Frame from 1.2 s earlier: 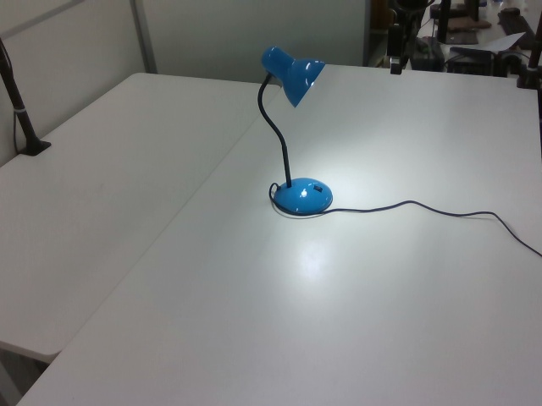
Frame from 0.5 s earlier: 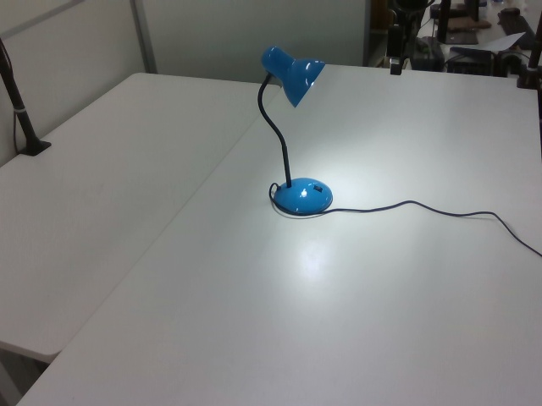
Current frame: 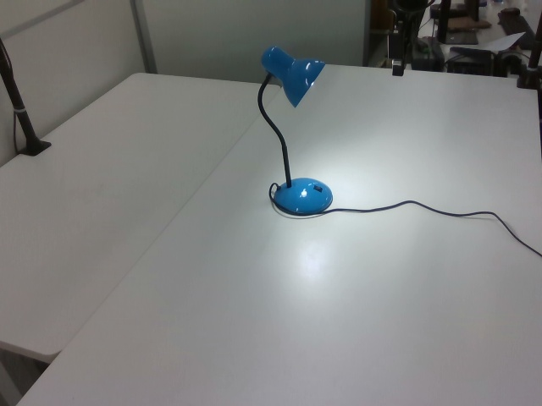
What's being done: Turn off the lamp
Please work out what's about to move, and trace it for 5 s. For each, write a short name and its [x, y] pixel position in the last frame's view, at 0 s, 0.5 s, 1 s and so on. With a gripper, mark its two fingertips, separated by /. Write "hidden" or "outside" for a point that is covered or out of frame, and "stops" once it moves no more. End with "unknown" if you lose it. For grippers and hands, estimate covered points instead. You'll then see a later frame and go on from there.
gripper: [407, 63]/[399, 76] [403, 71]/[403, 72] [400, 73]/[400, 73] [383, 89]/[383, 89] [371, 108]/[371, 108] [343, 142]/[343, 142] [334, 168]/[334, 168] [324, 183]/[324, 183] stops

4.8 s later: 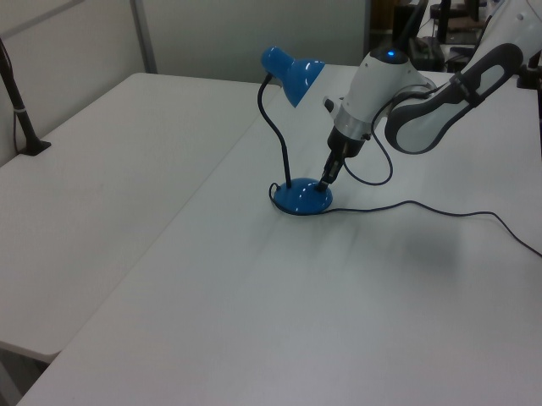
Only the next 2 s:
gripper: [323, 186]/[323, 187] [329, 187]/[329, 188] [365, 154]/[364, 154] [391, 105]/[388, 110] [404, 64]/[394, 83]

